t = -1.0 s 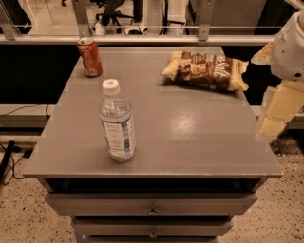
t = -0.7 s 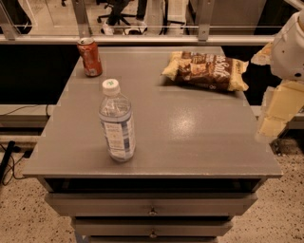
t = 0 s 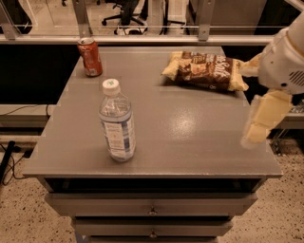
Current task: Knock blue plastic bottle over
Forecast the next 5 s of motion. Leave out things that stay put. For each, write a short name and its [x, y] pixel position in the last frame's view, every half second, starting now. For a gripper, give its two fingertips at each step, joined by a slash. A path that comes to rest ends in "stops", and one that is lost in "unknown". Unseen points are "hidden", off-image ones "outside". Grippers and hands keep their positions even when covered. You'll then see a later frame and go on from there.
clear plastic water bottle: [118, 124] [118, 124] [118, 124] [118, 124] [117, 124] [115, 121] [110, 112] [100, 103] [77, 99] [77, 97] [83, 103]
robot gripper: [247, 143]/[240, 70] [207, 158]/[204, 90] [171, 161]/[177, 96] [140, 154]/[156, 92] [109, 149]/[135, 92] [91, 142]/[121, 89] [85, 130]/[119, 82] [88, 105]/[124, 66] [92, 91]/[131, 57] [102, 96]/[140, 62] [116, 106]/[151, 71]

